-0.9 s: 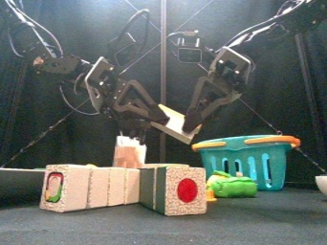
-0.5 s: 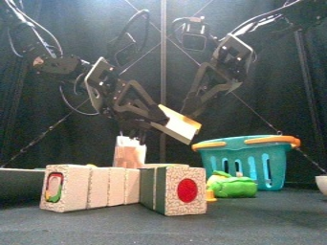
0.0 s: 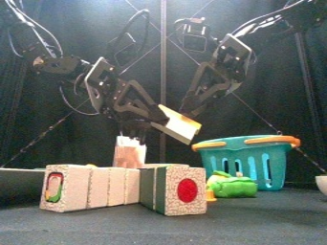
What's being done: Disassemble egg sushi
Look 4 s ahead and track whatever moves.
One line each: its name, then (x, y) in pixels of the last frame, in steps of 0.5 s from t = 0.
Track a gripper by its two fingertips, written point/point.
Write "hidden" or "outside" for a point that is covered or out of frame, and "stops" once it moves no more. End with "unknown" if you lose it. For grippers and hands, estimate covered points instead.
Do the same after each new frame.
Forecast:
white sushi rice block: (174, 126) (174, 126) (174, 127) (174, 128) (173, 128) (173, 129) (172, 128) (168, 130) (166, 130)
yellow egg topping: (180, 118) (180, 118) (180, 119) (179, 120) (180, 121) (180, 122) (182, 121) (190, 124) (195, 125)
left gripper: (168, 122)/(164, 122) (168, 122)/(164, 122) (168, 123)/(164, 123) (168, 124)/(164, 124) (168, 124)/(163, 124) (167, 122)/(163, 123) (166, 121)/(162, 123) (163, 122)/(159, 124) (160, 123)/(157, 125)
right gripper: (182, 113)/(183, 121) (179, 115)/(186, 122) (179, 118)/(185, 122) (180, 121)/(184, 123) (181, 122)/(183, 123) (181, 123)/(184, 124) (184, 122)/(186, 123) (192, 125)/(194, 126) (197, 127)/(199, 127)

